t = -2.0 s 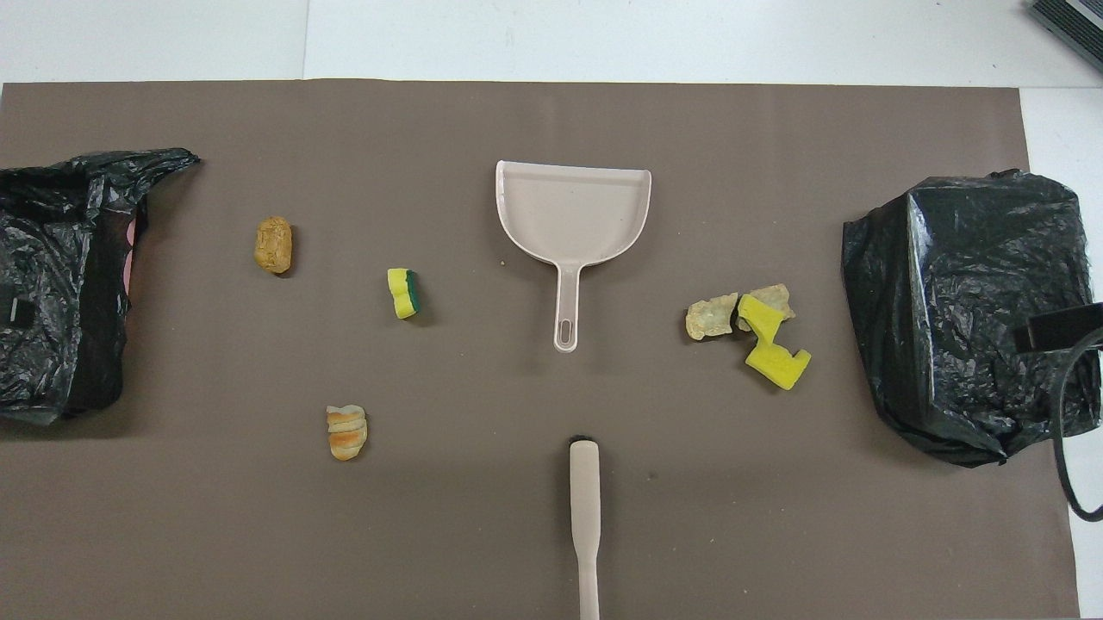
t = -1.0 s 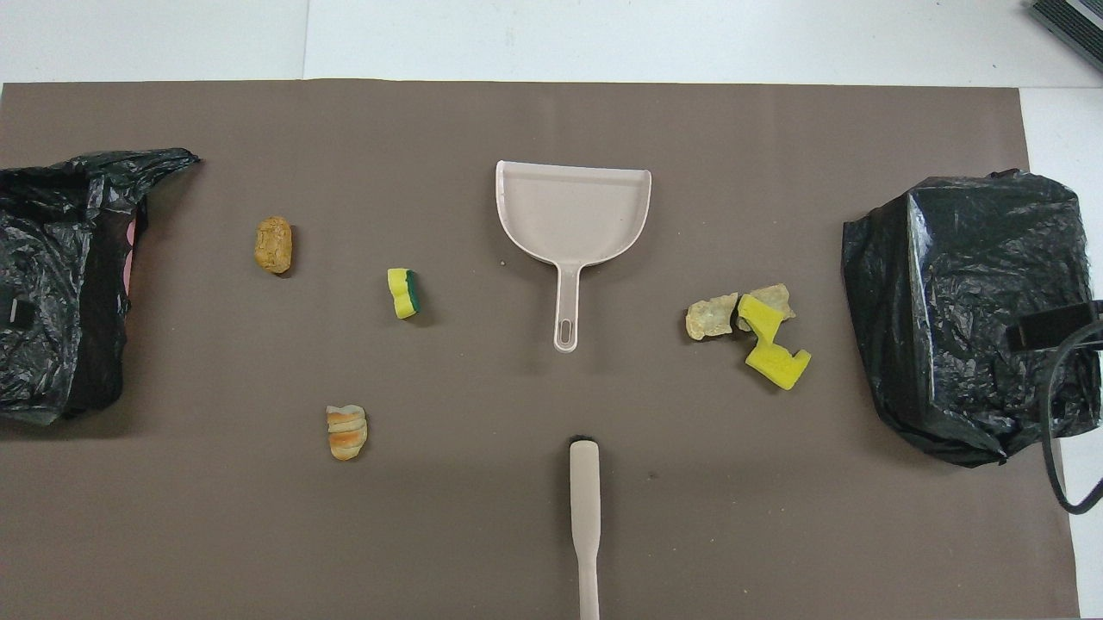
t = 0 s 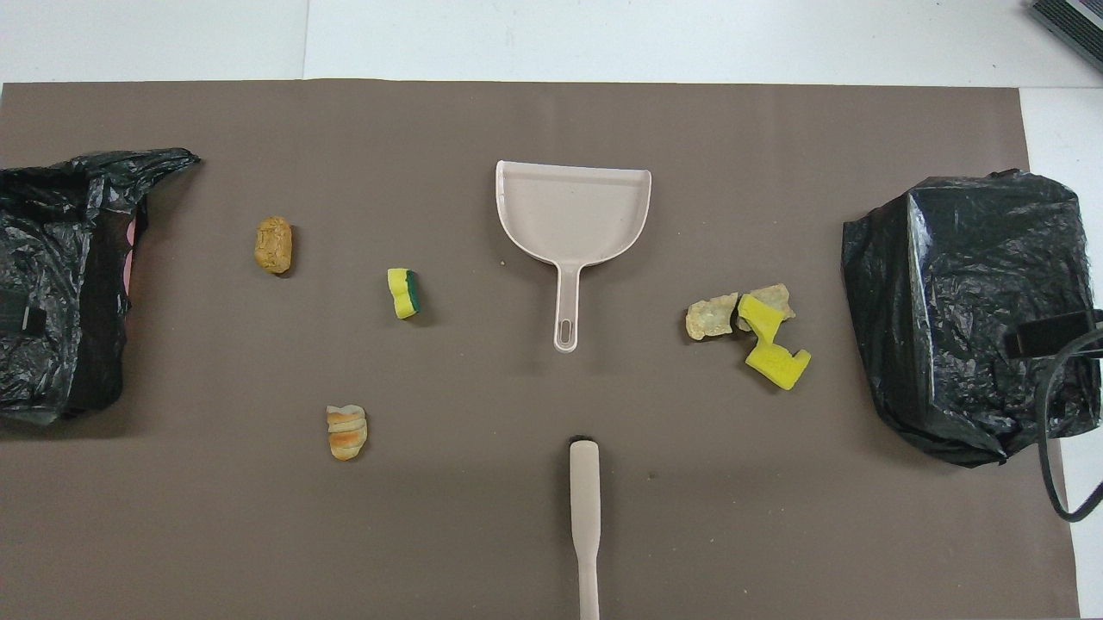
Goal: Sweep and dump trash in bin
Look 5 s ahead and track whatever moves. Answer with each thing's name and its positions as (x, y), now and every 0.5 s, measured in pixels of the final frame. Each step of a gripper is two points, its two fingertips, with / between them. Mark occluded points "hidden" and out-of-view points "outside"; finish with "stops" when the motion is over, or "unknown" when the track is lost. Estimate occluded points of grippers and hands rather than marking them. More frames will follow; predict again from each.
beige hand brush: (586, 530) (586, 530) (586, 530) (586, 530) (586, 530) (586, 530) (586, 530) (586, 530) (582, 532) (481, 464) (353, 375)
robot's left gripper: (33, 325)/outside (100, 358)/outside (250, 410)/(150, 391) (429, 443)/(342, 434) (537, 513)/(459, 506) (607, 548)/(538, 538) (615, 583)/(549, 572) (614, 593)/(567, 587) (596, 588)/(578, 586) (500, 513)/(480, 515) (368, 405)/(348, 409)
robot's right gripper: outside/(1015, 344) outside/(1015, 343) outside/(1011, 346) (1088, 306)/(992, 313) (1084, 312)/(989, 320) (1065, 334)/(971, 335) (1049, 337)/(956, 338) (1048, 340)/(955, 341) (1048, 341)/(955, 341) (1025, 302)/(931, 305) (809, 258)/(729, 250)

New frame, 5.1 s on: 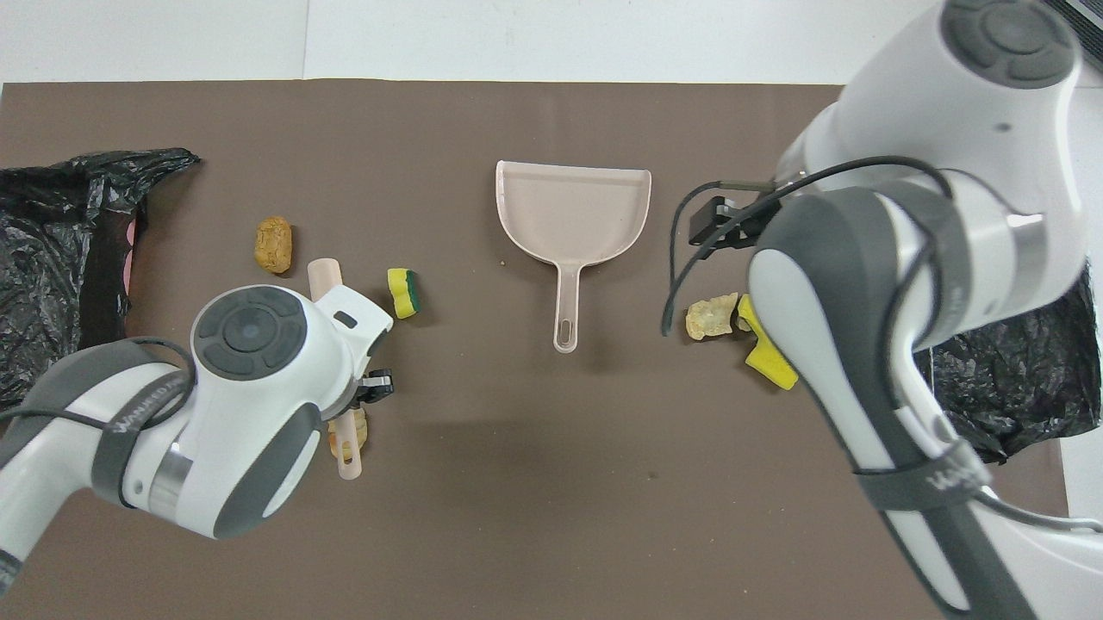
beige dustpan: (572, 227) (572, 227) (572, 227) (572, 227) (572, 227) (571, 230) (553, 226) (585, 220) (590, 282) (550, 318) (543, 327)
beige hand brush: (336, 363) (216, 290) (197, 274) (257, 291) (317, 315) (298, 345) (301, 408) (319, 495) (367, 516) (361, 445) (355, 385)
brown oval nugget: (274, 245) (274, 245) (277, 245) (308, 256) (366, 279) (377, 284) stops
orange-striped bread piece: (346, 431) (346, 431) (346, 431) (346, 431) (346, 431) (346, 431) (346, 431) (346, 431) (346, 431) (371, 386) (388, 359)
robot's left gripper: (353, 397)/(333, 401) (211, 322)/(190, 323) (199, 310)/(180, 308) (260, 327)/(243, 322) (325, 356)/(308, 351) (306, 374)/(286, 374) (333, 431)/(314, 441) (358, 507)/(343, 522) (414, 530)/(401, 546) (403, 451)/(389, 465) (379, 409)/(362, 417)
robot's right gripper: (778, 259)/(700, 250) (638, 273)/(570, 263) (590, 292)/(527, 287) (592, 304)/(531, 299) (593, 309)/(535, 304) (590, 310)/(550, 306) (576, 309)/(555, 310) (667, 294)/(648, 306) (696, 309)/(689, 330) (648, 334)/(643, 355) (639, 348)/(633, 367)

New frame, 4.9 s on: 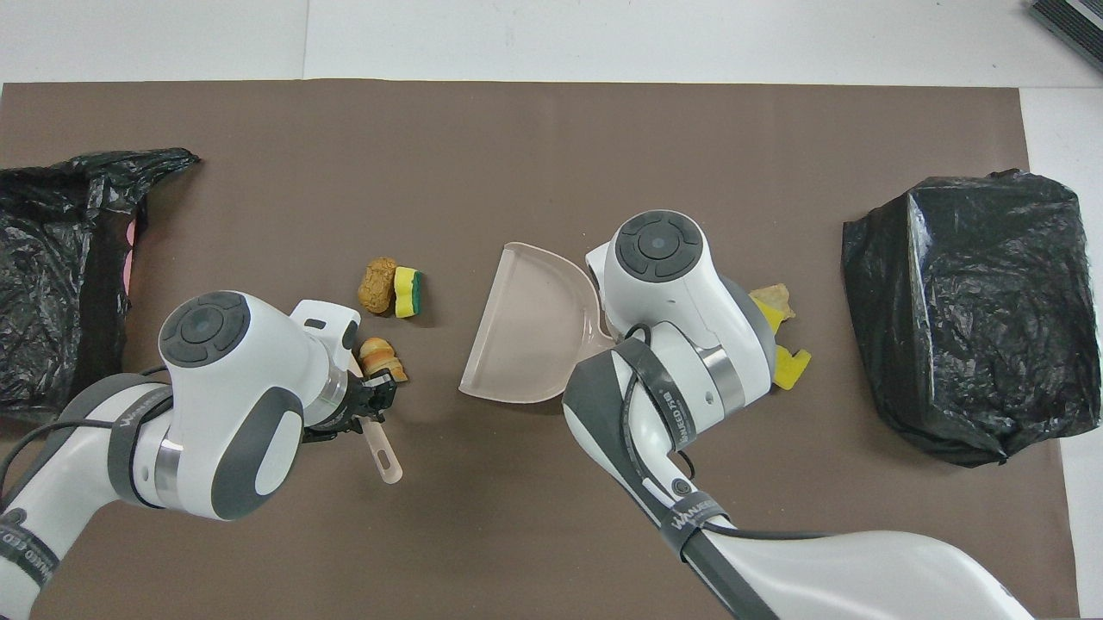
beige dustpan: (543, 327) (541, 326) (541, 325) (541, 325) (541, 325) (541, 325) (541, 325) (541, 325) (545, 322) (555, 312) (570, 300)
beige hand brush: (352, 387) (372, 373) (436, 379) (463, 361) (427, 311) (382, 263) (413, 270) (459, 311) (452, 334) (451, 368) (446, 426)
brown oval nugget: (377, 284) (400, 276) (465, 267) (469, 268) (471, 269) (471, 269) (478, 273) (555, 315) (556, 304) (563, 295) (579, 281)
yellow and green sponge piece: (408, 291) (431, 285) (490, 252) (497, 243) (500, 239) (500, 239) (503, 242) (543, 276) (546, 272) (555, 262) (570, 250)
orange-striped bread piece: (383, 362) (411, 349) (462, 346) (490, 353) (502, 356) (502, 356) (502, 356) (502, 356) (504, 353) (511, 343) (525, 329)
robot's left gripper: (380, 415)/(364, 424) (385, 404)/(367, 406) (439, 414)/(422, 411) (493, 416)/(475, 410) (429, 352)/(411, 349) (368, 295)/(352, 288) (403, 305)/(389, 296) (449, 348)/(436, 337) (435, 368)/(419, 358) (451, 404)/(433, 400) (457, 462)/(437, 462)
robot's right gripper: (641, 345)/(635, 365) (638, 350)/(631, 370) (639, 350)/(632, 370) (640, 351)/(632, 370) (640, 351)/(632, 370) (640, 352)/(632, 371) (641, 352)/(633, 371) (641, 352)/(633, 372) (641, 352)/(633, 372) (654, 341)/(645, 361) (667, 332)/(658, 351)

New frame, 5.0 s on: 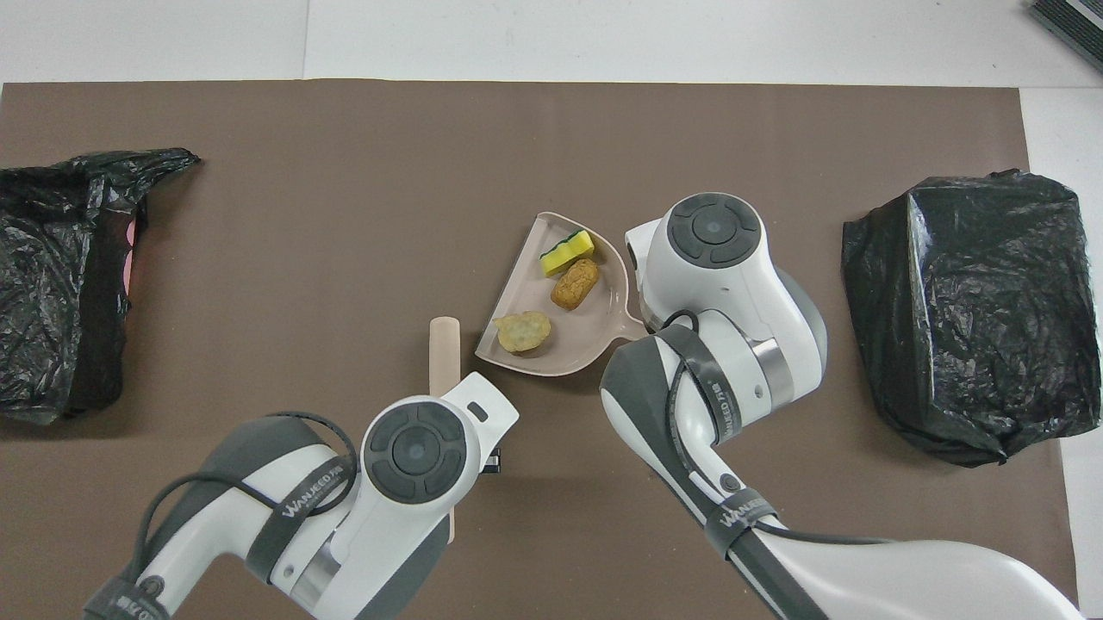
beige dustpan: (567, 301) (686, 257) (870, 268) (1052, 313) (1100, 308) (1101, 322) (1090, 315) (1089, 303) (1101, 312) (1002, 287) (862, 232)
beige hand brush: (445, 424) (481, 497) (508, 539) stops
brown oval nugget: (576, 282) (696, 240) (871, 247) (1055, 287) (1090, 282) (1074, 310) (1033, 344) (970, 381) stops
yellow and green sponge piece: (567, 251) (686, 203) (850, 211) (1029, 258) (1063, 257) (1036, 297) (990, 322) (991, 322) (989, 314) hidden (989, 313)
orange-striped bread piece: (522, 331) (637, 287) (819, 309) (1014, 363) (1061, 355) (1068, 377) (1045, 397) (1052, 393) (1047, 388) (1049, 386) hidden
robot's left gripper: (456, 459)/(436, 460) (495, 540)/(475, 541) (521, 593)/(503, 593) (522, 594)/(500, 595) (554, 520)/(488, 520) (490, 348)/(423, 344) (398, 250)/(327, 244) (262, 224)/(173, 219) (135, 287)/(27, 284) (99, 314)/outside (87, 294)/outside
robot's right gripper: (665, 333)/(656, 352) (795, 296)/(786, 317) (1001, 299)/(997, 322) outside outside outside outside outside outside outside (986, 306)/(966, 327)

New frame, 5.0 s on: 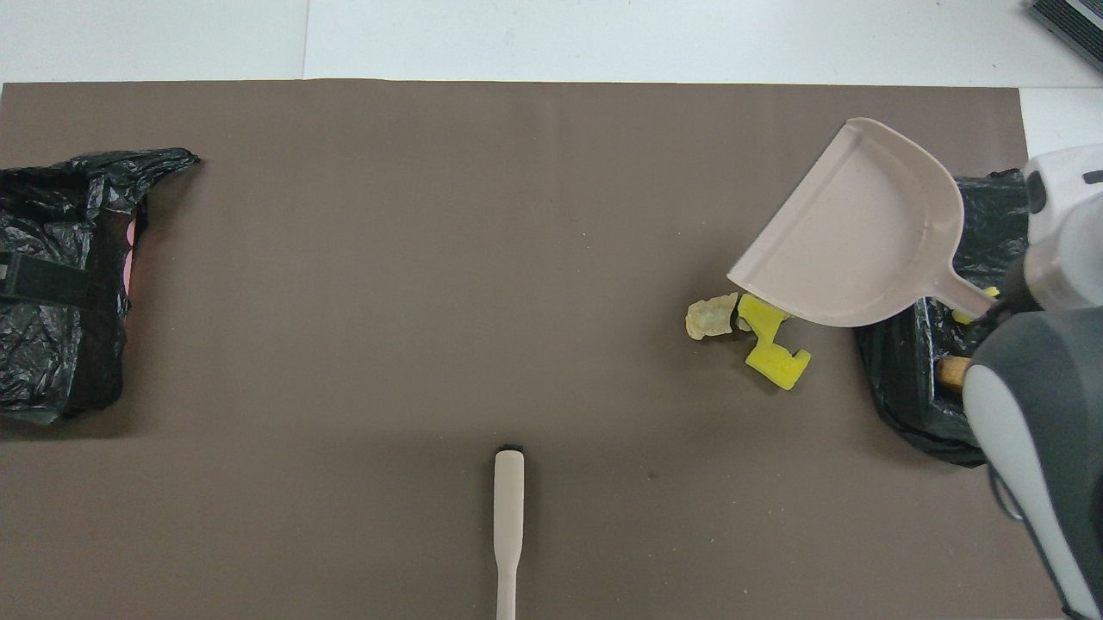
beige dustpan: (867, 232) (700, 225) (585, 209) (513, 233) (504, 234) stops
robot's left gripper: (87, 295)/outside (81, 287)/outside (83, 287)/outside (80, 288)/outside (80, 288)/outside (80, 289)/outside (79, 286)/outside (106, 266)/outside (263, 224)/(173, 204) (383, 215)/(305, 201) (495, 263)/(427, 254)
robot's right gripper: (993, 304)/(974, 327) (750, 334)/(725, 342) (603, 308)/(579, 307) (527, 324)/(505, 324) (518, 323)/(496, 323) (530, 319)/(481, 319) (560, 327)/(491, 328) (559, 423)/(479, 427) (552, 541)/(474, 546) (554, 583)/(482, 589) (547, 603)/(479, 609)

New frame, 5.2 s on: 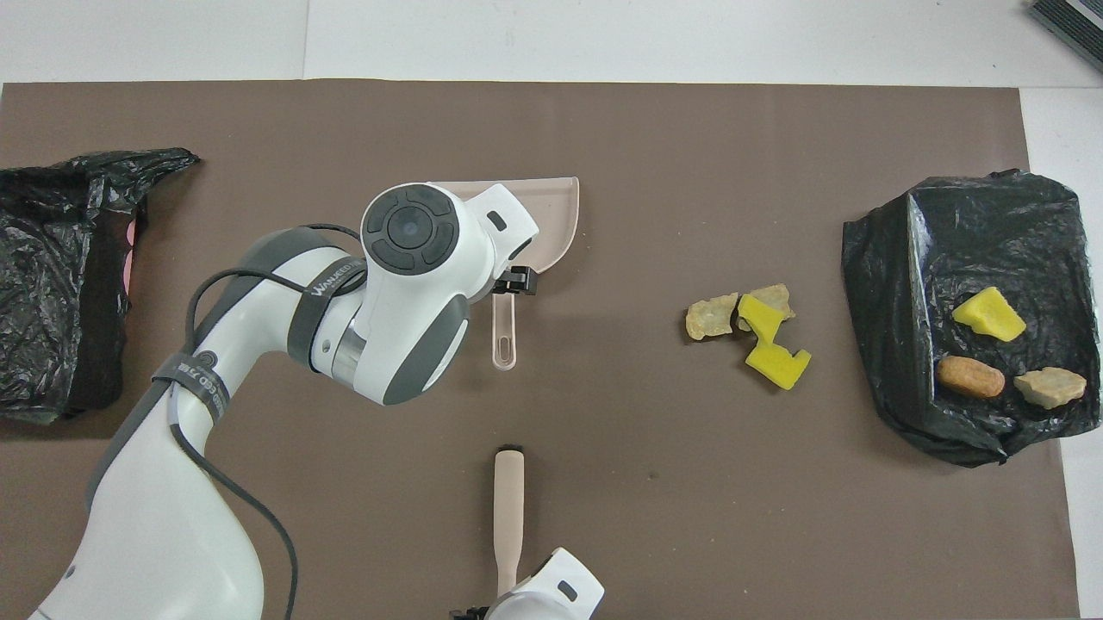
beige dustpan: (502, 241) (502, 241) (502, 241) (501, 240) (496, 228) (487, 251) (514, 289) (536, 325) (541, 344) (534, 359) (527, 365)
beige hand brush: (508, 541) (508, 541) (518, 546) (600, 524) (744, 470) (856, 385) (838, 360) (795, 368) (714, 390) (642, 415) (614, 417)
pale food scrap: (710, 317) (710, 317) (710, 317) (710, 317) (710, 317) (710, 317) (710, 317) (701, 319) (633, 335) (556, 350) (519, 356)
pale food scrap: (769, 305) (769, 305) (769, 305) (769, 305) (769, 305) (769, 305) (768, 305) (749, 309) (673, 328) (600, 352) (564, 358)
yellow sponge piece: (760, 319) (760, 319) (760, 319) (760, 319) (760, 319) (760, 319) (760, 319) (746, 323) (672, 342) (600, 369) (560, 384)
notched yellow sponge piece: (779, 365) (779, 365) (779, 365) (779, 365) (779, 365) (779, 365) (778, 365) (759, 369) (677, 388) (592, 411) (555, 420)
robot's left gripper: (514, 283)/(448, 277) (532, 301)/(468, 298) (529, 306)/(469, 304) (512, 307)/(492, 306) (469, 302)/(450, 294) (427, 312)/(412, 295) (446, 336)/(435, 317) (459, 361)/(453, 341) (469, 378)/(463, 358) (459, 396)/(454, 375) (447, 393)/(443, 371)
robot's right gripper: (544, 609)/(477, 614) (523, 610)/(500, 612) (528, 615)/(509, 616) (607, 607)/(586, 607) (768, 535)/(746, 535) (890, 443)/(868, 447) (863, 407)/(844, 411) (824, 411)/(806, 414) (730, 437)/(713, 439) (642, 472)/(626, 472) (637, 467)/(619, 468)

